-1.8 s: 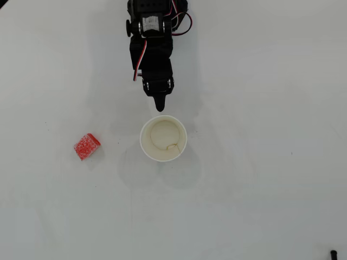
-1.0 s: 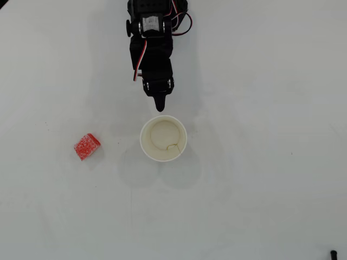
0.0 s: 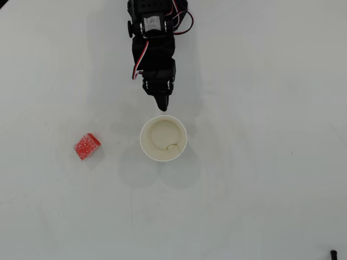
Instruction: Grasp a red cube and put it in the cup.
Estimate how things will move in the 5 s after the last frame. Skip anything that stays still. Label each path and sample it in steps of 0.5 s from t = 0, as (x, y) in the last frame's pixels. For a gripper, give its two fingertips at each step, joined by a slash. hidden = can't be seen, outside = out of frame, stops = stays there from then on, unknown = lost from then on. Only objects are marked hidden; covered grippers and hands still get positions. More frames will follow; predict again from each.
black robot gripper: (163, 108)/(164, 110) (140, 105)/(140, 108) (117, 102)/(116, 105) (93, 115)/(97, 123) (68, 132)/(79, 147) (55, 142)/(73, 160) (63, 138)/(83, 153) (66, 137)/(86, 151) (68, 140)/(88, 155) (70, 142)/(91, 158) (70, 144)/(92, 162)

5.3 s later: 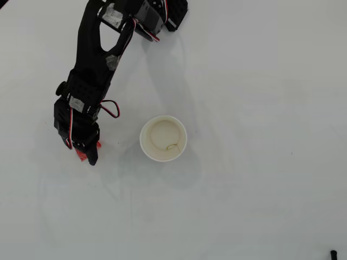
red cube: (88, 148) (88, 148) (88, 148) (87, 147) (87, 146) (85, 144) (83, 146) (86, 157) (96, 160) (117, 157) (144, 144)
black robot gripper: (69, 146)/(93, 165) (68, 149)/(92, 167) (66, 145)/(90, 164) (66, 142)/(89, 161) (69, 141)/(92, 161) (71, 141)/(89, 158) (71, 147)/(84, 159) (74, 160)/(87, 171) (84, 167)/(99, 177) (106, 166)/(122, 175) (136, 157)/(152, 162)

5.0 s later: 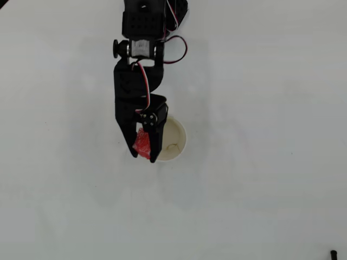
red cube: (144, 144) (156, 137) (163, 136) (166, 136) stops
black robot gripper: (136, 157)/(152, 162) (148, 151)/(166, 155) (151, 150)/(174, 153) (140, 148)/(161, 155) (135, 135)/(147, 142) (138, 115)/(141, 118) (148, 101)/(149, 103) (156, 95)/(156, 98) (157, 99)/(158, 102) (157, 104)/(158, 108) (158, 106)/(158, 109)

